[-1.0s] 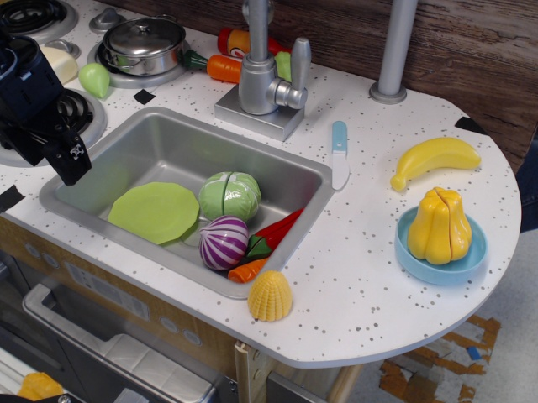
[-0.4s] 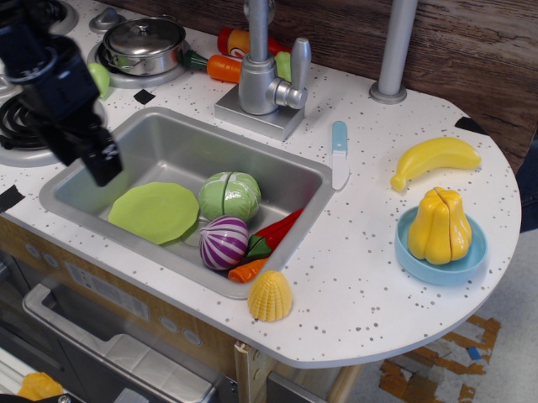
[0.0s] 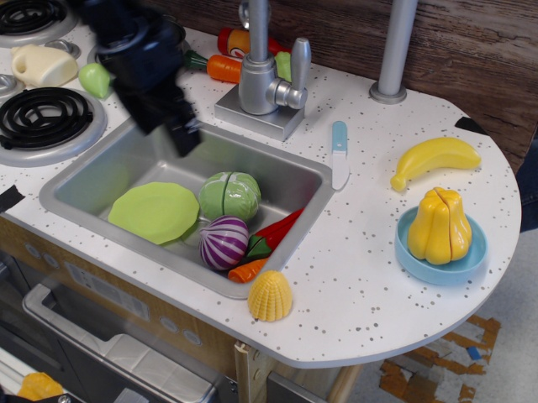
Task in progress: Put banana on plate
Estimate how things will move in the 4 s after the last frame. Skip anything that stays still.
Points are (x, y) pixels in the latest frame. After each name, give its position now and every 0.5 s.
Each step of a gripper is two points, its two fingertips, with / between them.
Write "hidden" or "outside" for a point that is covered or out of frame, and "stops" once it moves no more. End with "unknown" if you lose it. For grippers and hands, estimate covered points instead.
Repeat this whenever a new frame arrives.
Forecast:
yellow toy banana: (435, 159) (435, 159) (435, 159) (435, 159) (439, 151) (380, 108) (254, 89) (190, 144) (157, 191)
black robot gripper: (146, 133)/(184, 155) (293, 119)/(335, 146) (366, 134)/(409, 165) (374, 154)/(414, 181) (395, 161)/(424, 176) (337, 116)/(364, 130) (211, 96)/(238, 113) (151, 157)/(176, 170) (119, 207)/(146, 218)

